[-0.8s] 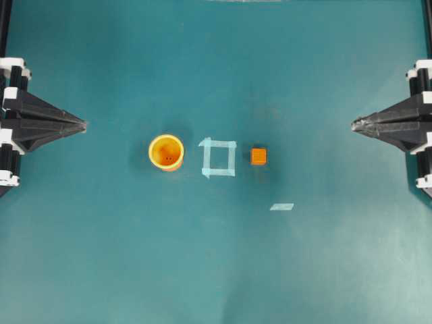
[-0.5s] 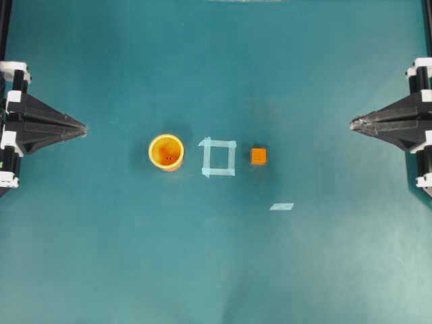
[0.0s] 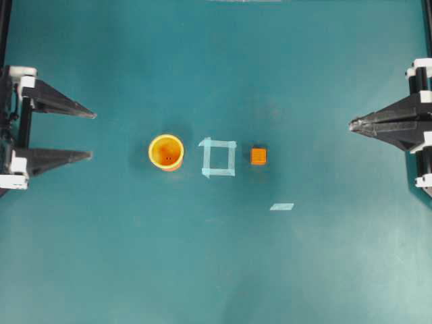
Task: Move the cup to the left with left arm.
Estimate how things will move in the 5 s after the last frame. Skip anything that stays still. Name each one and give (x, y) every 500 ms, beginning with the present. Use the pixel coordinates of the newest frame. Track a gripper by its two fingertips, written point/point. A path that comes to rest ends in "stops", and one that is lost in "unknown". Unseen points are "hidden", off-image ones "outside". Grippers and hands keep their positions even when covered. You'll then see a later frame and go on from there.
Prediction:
orange cup: (166, 153) (166, 153) (166, 153) (166, 153) (166, 153) (167, 154) (165, 158) (145, 157) (118, 157) (92, 156) (84, 155)
left gripper: (96, 115)/(92, 155) (119, 126)/(117, 164) (143, 137)/(142, 173) (158, 138)/(158, 174) (170, 137)/(172, 174) (178, 139)/(179, 174) (176, 143)/(176, 177) (154, 142)/(155, 176) (127, 142)/(128, 178) (101, 142)/(102, 177) (92, 141)/(93, 176)
right gripper: (349, 123)/(349, 128) (352, 121)/(352, 127) (355, 120)/(355, 125) (356, 119)/(356, 125) (356, 119)/(356, 125) (356, 119)/(356, 125) (356, 119)/(356, 125) (357, 117)/(357, 123) (358, 116)/(358, 122) (354, 116)/(354, 122) (351, 118)/(351, 123)

